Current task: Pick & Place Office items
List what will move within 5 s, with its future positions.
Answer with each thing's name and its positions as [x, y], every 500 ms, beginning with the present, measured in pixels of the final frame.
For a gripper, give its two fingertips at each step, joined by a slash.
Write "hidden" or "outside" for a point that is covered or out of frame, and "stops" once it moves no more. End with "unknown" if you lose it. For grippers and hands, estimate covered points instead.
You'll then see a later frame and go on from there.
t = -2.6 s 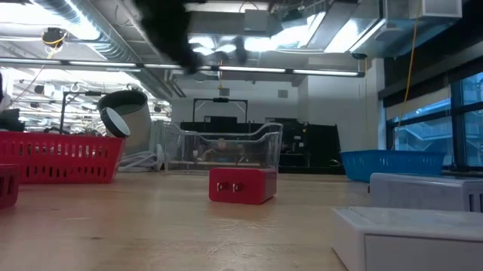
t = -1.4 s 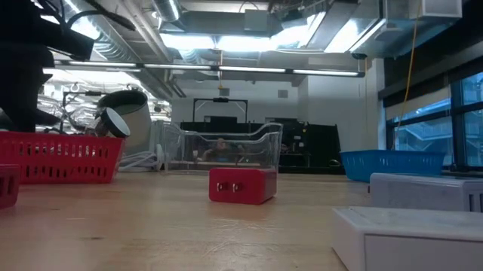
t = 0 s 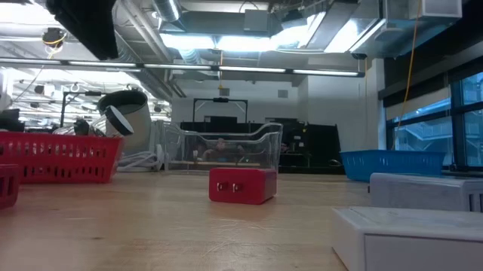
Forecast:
white USB charger: [430, 194] [430, 194] [430, 194] [430, 194] [436, 194] [408, 129] [341, 37] [279, 38] [254, 90] [248, 138] [244, 168]
robot's left gripper: [104, 61]/[114, 60] [109, 58]/[118, 56] [108, 58]/[114, 57] [100, 56]/[100, 55] [103, 55]/[103, 55] [112, 51]/[114, 52] [121, 46]/[124, 48] [129, 43]/[132, 45] [136, 50]/[138, 56] [139, 54]/[141, 63] [91, 69]/[85, 65]
robot's right gripper: outside [375, 56]/[394, 73] [386, 77]/[416, 114] [373, 146]/[425, 167] [402, 216]/[427, 211] [411, 191]/[414, 186] [303, 19]/[311, 24] [268, 33]/[279, 38] [243, 94]/[256, 99] [238, 123]/[241, 124] [240, 86]/[244, 89]

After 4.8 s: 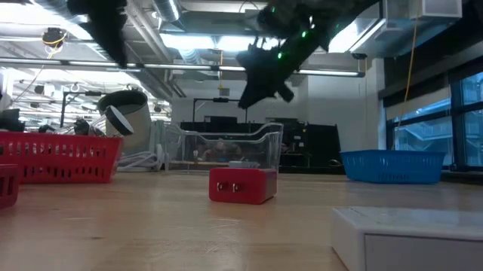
red USB charger: hidden hidden hidden hidden hidden hidden [66, 75] [135, 82] [213, 103] [219, 131] [220, 151]
robot's left gripper: [126, 64]/[125, 69] [32, 58]/[34, 47] outside outside outside outside outside [171, 77]/[180, 75] [213, 101]/[223, 102] [219, 144]/[228, 145] [217, 149]/[227, 149]
robot's right gripper: [238, 106]/[241, 107] [244, 53]/[250, 61] [248, 26]/[256, 47] [248, 19]/[256, 43] [248, 19]/[256, 43] [248, 19]/[256, 43] outside/[278, 18] outside/[301, 13] outside/[302, 14] outside/[301, 16] outside/[301, 16]

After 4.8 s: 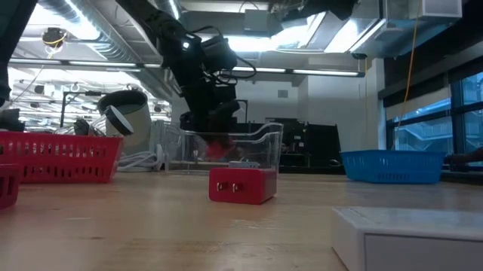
red USB charger: [220, 148] [221, 157] [223, 167] stops
red USB charger: [3, 186] [3, 186] [3, 186] [3, 186] [3, 186] [3, 186] [3, 186] [3, 186] [5, 185] [11, 173] [63, 105]
robot's left gripper: [218, 148]/[227, 149] [217, 149]/[227, 149] [217, 148]/[227, 149] [230, 117]/[240, 113] [202, 55]/[200, 26] [78, 101]/[31, 62] [31, 106]/outside [18, 107]/outside [0, 170]/outside outside [71, 118]/[47, 98]

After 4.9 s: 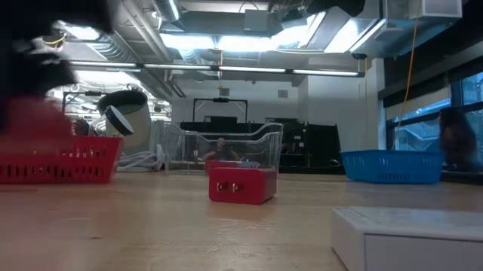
red USB charger: [29, 126] [198, 20] [210, 98] [206, 143] [203, 155] [197, 164] [193, 166] stops
robot's left gripper: [21, 152]/outside [200, 38]/[205, 27] [205, 104]/[213, 107] [204, 153]/[211, 157] [204, 153]/[214, 157] [215, 101]/[225, 99] [231, 84]/[239, 68] [231, 126]/[257, 107] [235, 151]/[272, 129] [237, 156]/[275, 127] [217, 172]/[257, 155]
robot's right gripper: outside/[308, 12] outside/[315, 12] outside/[319, 5] outside/[320, 6] outside/[320, 7] outside/[322, 9] stops

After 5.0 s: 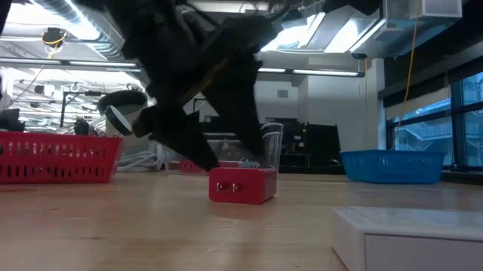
red USB charger: [243, 185] [241, 185] [231, 184] [229, 177] [229, 146] [229, 115] [220, 135] [211, 151] [208, 154] stops
robot's left gripper: [217, 172]/[257, 155] [231, 192]/[285, 188] [220, 181]/[262, 184] [229, 173]/[256, 175] [243, 82]/[262, 81] [231, 96]/[241, 99] [224, 137]/[234, 137] [209, 154]/[219, 154] [209, 151]/[220, 152] [212, 118]/[223, 116] [219, 49]/[227, 38]
robot's right gripper: outside/[324, 11] outside/[323, 10] outside/[323, 10] outside/[323, 10] outside/[323, 9] outside/[322, 9] outside/[319, 8] outside/[314, 0] outside/[314, 0] outside/[344, 13] outside

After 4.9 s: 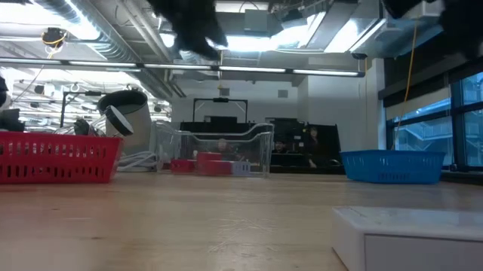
small teal office item: hidden hidden hidden hidden hidden hidden hidden hidden [393, 112] [384, 134] [377, 147]
robot's left gripper: [220, 62]/[229, 52] [217, 18]/[220, 1] [215, 5]/outside stops
robot's right gripper: [464, 36]/[474, 60] outside outside outside outside outside outside [423, 125]/[421, 125] [381, 107]/[388, 105] [384, 144]/[393, 139] [374, 157]/[382, 153]

